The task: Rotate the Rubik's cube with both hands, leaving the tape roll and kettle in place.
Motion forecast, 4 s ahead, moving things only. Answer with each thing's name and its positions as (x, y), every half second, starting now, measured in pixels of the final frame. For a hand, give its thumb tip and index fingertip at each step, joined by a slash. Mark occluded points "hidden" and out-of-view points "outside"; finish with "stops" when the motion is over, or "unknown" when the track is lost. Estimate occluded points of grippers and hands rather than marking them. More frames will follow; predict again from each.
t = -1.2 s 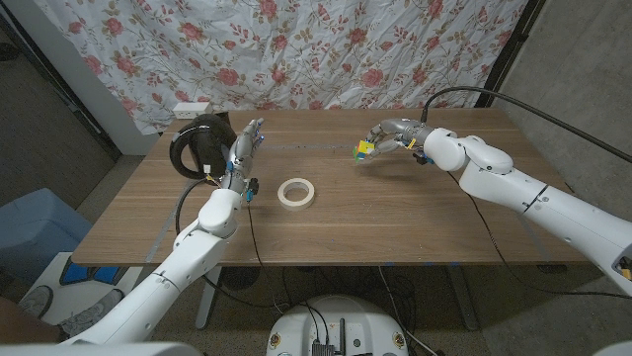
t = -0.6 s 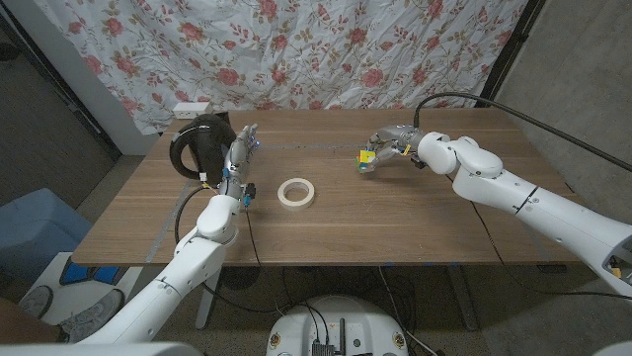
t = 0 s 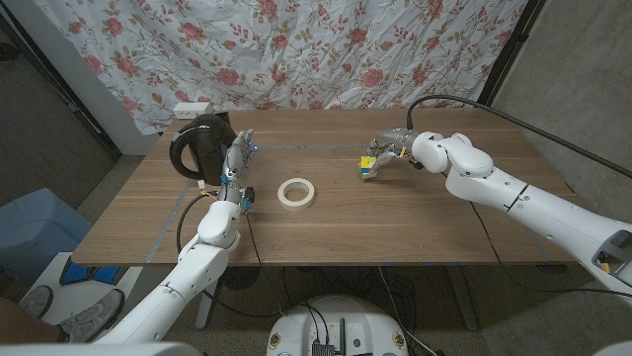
right robot hand: (362, 177)/(369, 154) (364, 179)/(369, 157) (367, 181)/(368, 159) (371, 180)/(367, 160) (368, 179)/(364, 158) (362, 180)/(360, 155) (360, 173)/(360, 150) (361, 159)/(365, 140) (361, 144)/(370, 131)

